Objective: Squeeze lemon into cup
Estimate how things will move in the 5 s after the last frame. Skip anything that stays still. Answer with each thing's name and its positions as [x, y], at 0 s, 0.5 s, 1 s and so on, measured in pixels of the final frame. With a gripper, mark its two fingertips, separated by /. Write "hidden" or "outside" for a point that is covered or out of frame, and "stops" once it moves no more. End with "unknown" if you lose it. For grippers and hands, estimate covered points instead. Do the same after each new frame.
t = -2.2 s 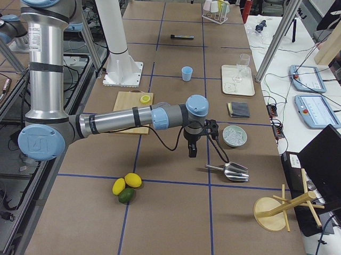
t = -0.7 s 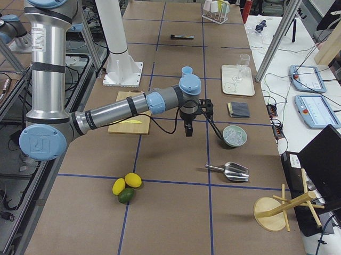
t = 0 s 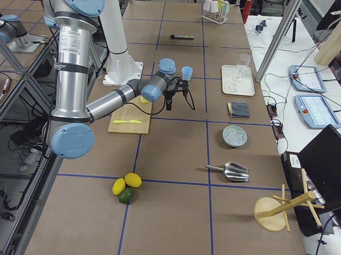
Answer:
robot's right gripper: [170, 97]/[170, 110] [155, 90]/[154, 101] [152, 89]/[151, 99] [148, 93]/[147, 102] [148, 96]/[146, 105] [147, 97]/[146, 104] [147, 95]/[146, 102] [147, 96]/[146, 101] [147, 96]/[146, 101] [147, 95]/[146, 99] [148, 93]/[147, 98]

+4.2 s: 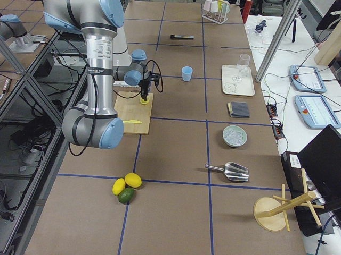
lemon slice: [146, 98] [146, 96] [146, 94] [148, 91] [152, 85] [163, 75] [174, 72] [184, 68] [189, 66] hidden hidden
robot's left gripper: outside/[194, 2] outside/[194, 2] outside/[194, 2] outside/[194, 2] outside/[193, 2] outside/[193, 2] outside/[193, 2] outside/[192, 2] outside/[192, 2] outside/[193, 2] [195, 6]/[194, 10]
robot's right gripper: [147, 96]/[146, 101] [147, 94]/[146, 99] [148, 92]/[147, 97] [149, 90]/[148, 95] [153, 83]/[152, 88] [166, 72]/[165, 78] [181, 65]/[180, 71] [189, 63]/[188, 68] [191, 65]/[189, 70] [190, 63]/[188, 71] [187, 66]/[185, 76]

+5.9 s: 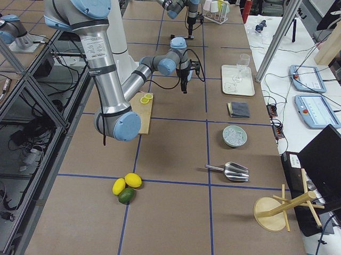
metal muddler with black tip: [182, 37] [182, 37] [182, 37] [188, 34] [193, 37] [197, 40] [201, 44] [198, 51] [195, 57] [193, 62] [193, 64]
robot's left gripper: [189, 33]/[189, 38] [187, 36]/[187, 40] [187, 37]/[187, 38] [193, 32]/[193, 34] [199, 30]/[198, 31] [203, 31]/[202, 32] [204, 42]/[203, 43] [202, 48]/[200, 49] [198, 53]/[197, 55] [197, 58]/[196, 60] [196, 61]/[194, 63]
robot's right gripper: [186, 83]/[185, 93] [186, 83]/[185, 93] [186, 83]/[185, 93] [189, 82]/[188, 93] [192, 84]/[191, 94] [193, 86]/[191, 97] [193, 87]/[191, 98] [193, 99]/[191, 111] [193, 107]/[192, 120] stops

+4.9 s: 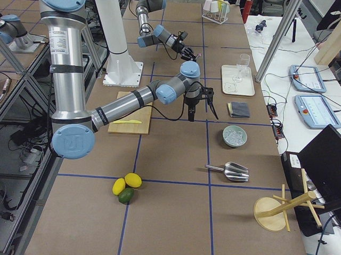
metal muddler with black tip: [192, 65] [195, 55] [198, 44] [196, 38] [192, 34] [188, 30] [187, 30] [186, 32] stops
robot's left gripper: [196, 60]/[195, 62] [195, 58]/[193, 60] [199, 38]/[198, 40] [206, 35]/[204, 37] [206, 30]/[205, 31] [193, 28]/[193, 30] [190, 30]/[190, 32] [190, 31]/[190, 33] [190, 32]/[190, 34] [191, 31]/[190, 35] [197, 19]/[195, 24]
robot's right gripper: [193, 108]/[192, 121] [193, 107]/[192, 120] [194, 107]/[193, 121] [194, 108]/[193, 121] [194, 109]/[193, 122] [194, 112]/[193, 125] [194, 113]/[193, 126] [194, 113]/[193, 127] [194, 113]/[193, 126] [194, 113]/[193, 126] [197, 117]/[197, 131]

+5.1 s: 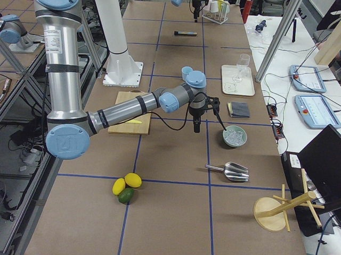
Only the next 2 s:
robot's left gripper: [198, 17]/[195, 22] outside/[196, 3] outside stops
robot's right gripper: [197, 119]/[197, 132] [202, 137]/[204, 153] [198, 151]/[201, 167] stops

